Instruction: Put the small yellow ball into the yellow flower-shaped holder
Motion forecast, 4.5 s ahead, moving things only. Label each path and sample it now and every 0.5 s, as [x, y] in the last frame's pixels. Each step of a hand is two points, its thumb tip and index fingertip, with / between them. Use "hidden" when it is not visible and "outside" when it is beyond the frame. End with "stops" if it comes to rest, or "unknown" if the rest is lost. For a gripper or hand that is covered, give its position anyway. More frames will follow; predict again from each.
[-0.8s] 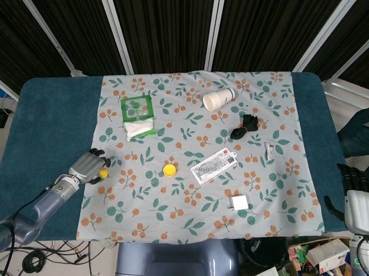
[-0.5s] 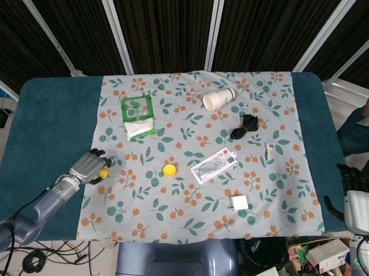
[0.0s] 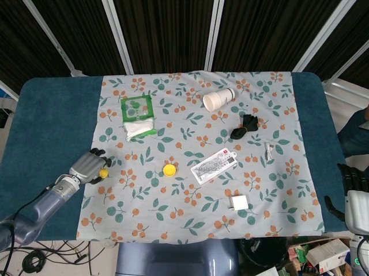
small yellow ball: [103, 173] [103, 174] [106, 170] [113, 164] [141, 161] [164, 166] [172, 169] [171, 169] stops
left robot hand: [101, 178]/[108, 167] [103, 179]/[109, 168] [106, 176]/[111, 166] [113, 170]/[118, 160] [140, 166]/[144, 157] [164, 171]/[168, 162] [171, 174]/[176, 165] [170, 175]/[181, 158] [162, 172]/[181, 144] [133, 154]/[151, 123]
right robot hand: [326, 197]/[338, 164] [326, 197]/[338, 164] [326, 197]/[338, 164] [326, 197]/[338, 164] [329, 197]/[343, 164] [334, 198]/[348, 167] [337, 199]/[351, 169] [337, 199]/[351, 169] [336, 199]/[350, 168] [334, 198]/[349, 166]

